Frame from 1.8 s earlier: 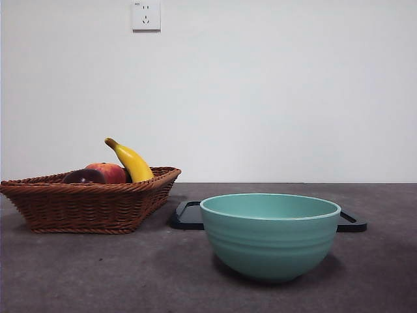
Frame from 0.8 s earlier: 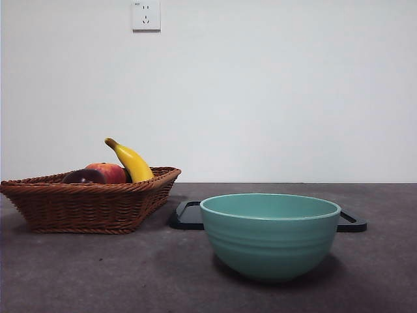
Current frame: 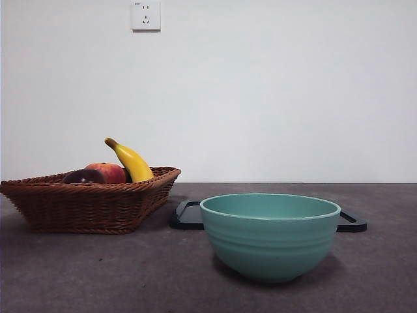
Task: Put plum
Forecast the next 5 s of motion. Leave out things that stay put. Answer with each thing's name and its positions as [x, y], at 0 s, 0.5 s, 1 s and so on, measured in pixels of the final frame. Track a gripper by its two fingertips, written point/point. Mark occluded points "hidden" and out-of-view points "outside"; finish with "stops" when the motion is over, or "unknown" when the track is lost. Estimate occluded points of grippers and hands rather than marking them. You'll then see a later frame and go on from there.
dark red plum: [84, 189] [84, 189] [84, 189] [84, 189] [84, 189] [84, 189] [90, 169] [150, 83] [235, 134] [253, 209] [265, 225]
left gripper: outside outside outside outside [59, 161]/[108, 157] [68, 190]/[109, 189] [73, 168]/[111, 169] [131, 89]/[173, 75] [213, 135]/[265, 129] [237, 208]/[287, 213] [253, 191]/[304, 196]

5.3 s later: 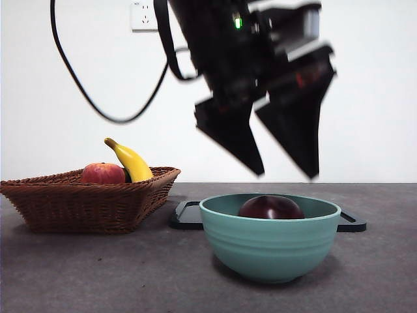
dark red plum: [271, 228] [274, 228] [274, 228] [274, 228] [274, 228] [274, 228] [268, 218] [256, 189] [257, 168] [259, 192] [259, 192]
teal bowl: [270, 236] [271, 236] [271, 236] [271, 236] [271, 236] [271, 236] [266, 225] [253, 196] [254, 173] [257, 197] [257, 197]
left gripper: [261, 174]/[314, 177] [146, 20]/[189, 0] [57, 26]/[63, 5] [35, 64]/[0, 13] [38, 62]/[0, 12] [40, 61]/[0, 12] stops
right gripper: outside outside outside outside [346, 91]/[385, 127] [304, 179]/[333, 193] [294, 206]/[305, 210] [284, 181]/[291, 183] [282, 163]/[287, 164] [284, 171]/[293, 173] [299, 86]/[321, 93]

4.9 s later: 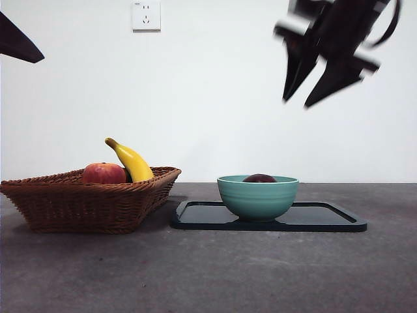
dark red plum: [259, 192] [259, 192] [259, 192] [259, 192] [259, 192] [259, 192] [259, 192] [259, 192] [260, 190] [262, 159] [224, 65]
left gripper: [42, 60]/[0, 12] [42, 60]/[0, 12] [42, 60]/[0, 12] [42, 60]/[0, 12] [98, 38]/[107, 1] [196, 68]/[231, 39] [233, 136]/[271, 123] [244, 179]/[281, 175] [247, 192]/[284, 191] [246, 153]/[283, 153] [209, 64]/[242, 57]
right gripper: [285, 101]/[306, 107] [355, 25]/[381, 39] [405, 31]/[416, 45] [408, 27]/[416, 43] [409, 26]/[416, 42] [409, 26]/[416, 42] [409, 26]/[416, 42] [412, 27]/[416, 44] stops

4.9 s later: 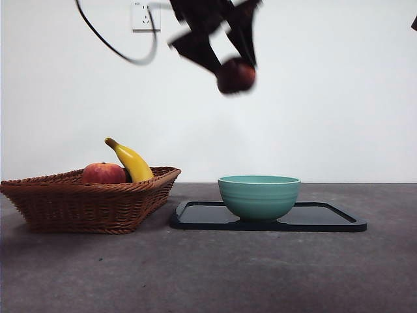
dark red plum: [236, 76] [142, 8] [93, 52] [92, 134] [93, 186] [97, 190] stops
left gripper: [221, 75]/[255, 67] [126, 6]/[160, 5] [76, 47]/[116, 44] [79, 130]/[115, 130] [83, 184]/[116, 185] [83, 174]/[117, 174] [75, 113]/[110, 101] [52, 57]/[68, 26] [38, 41]/[40, 0] stops
right gripper: [413, 28]/[416, 44] [413, 28]/[416, 44] [413, 28]/[416, 44] [414, 28]/[416, 44] [414, 28]/[416, 44] [413, 28]/[416, 44] [412, 28]/[416, 44] [411, 27]/[416, 44] [410, 27]/[416, 44] [366, 31]/[391, 53] [300, 82]/[334, 97]

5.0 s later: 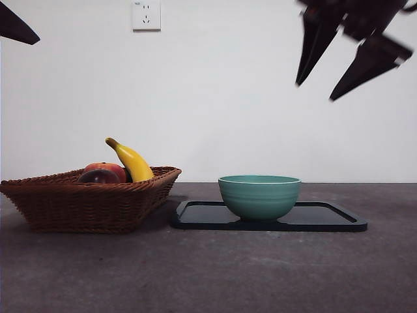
teal bowl: [259, 197] [259, 197] [262, 193] [273, 95] [281, 88] [272, 204] [268, 235] stops
right gripper: [298, 85]/[332, 100] [280, 169]/[312, 178] [292, 183]/[296, 185] [306, 89]/[313, 92] [319, 78]/[329, 81] [304, 191]/[311, 193] [299, 217]/[313, 216] [293, 179]/[327, 186] [319, 17]/[349, 39] [385, 0]/[396, 24] [388, 0]/[397, 24]

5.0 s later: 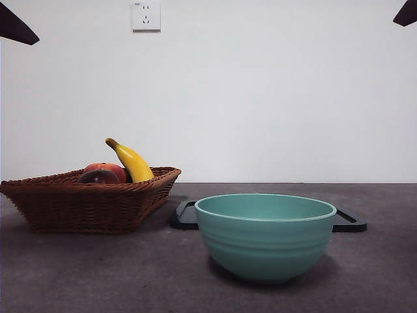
left gripper: [37, 42]/[39, 0] [40, 25]/[42, 3] [42, 16]/[46, 8] [42, 16]/[46, 8] outside outside outside outside outside outside outside
right gripper: [388, 0]/[397, 23] [387, 0]/[394, 14] [385, 1]/[390, 5] [384, 1]/[390, 5] [382, 0]/[389, 4] stops

